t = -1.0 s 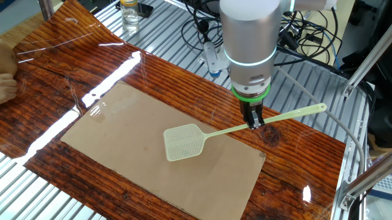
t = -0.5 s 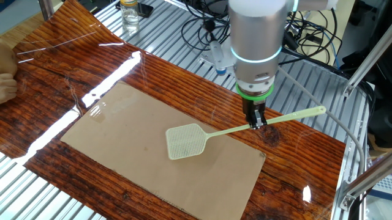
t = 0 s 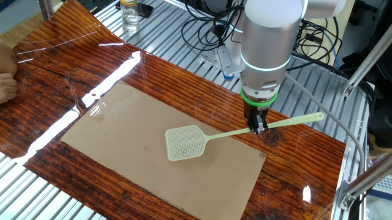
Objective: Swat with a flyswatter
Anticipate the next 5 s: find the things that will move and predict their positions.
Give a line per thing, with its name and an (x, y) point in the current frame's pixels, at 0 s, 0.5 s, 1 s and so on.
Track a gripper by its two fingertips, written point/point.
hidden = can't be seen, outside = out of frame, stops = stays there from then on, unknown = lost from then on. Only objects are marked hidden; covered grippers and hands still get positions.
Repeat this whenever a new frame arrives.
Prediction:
pale green flyswatter: (239, 131) (243, 133) (243, 131) (243, 124) (243, 127) (242, 129) (241, 132) (241, 133) (241, 134) stops
gripper: (255, 129)/(254, 127) (255, 130)/(255, 127) (256, 131)/(255, 128) (256, 121)/(256, 119) (256, 125)/(256, 122) (255, 133)/(255, 131) (256, 130)/(255, 128) (256, 122)/(255, 120) (255, 130)/(254, 128) stops

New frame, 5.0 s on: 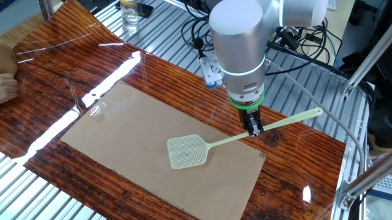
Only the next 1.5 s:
pale green flyswatter: (240, 136) (234, 143) stops

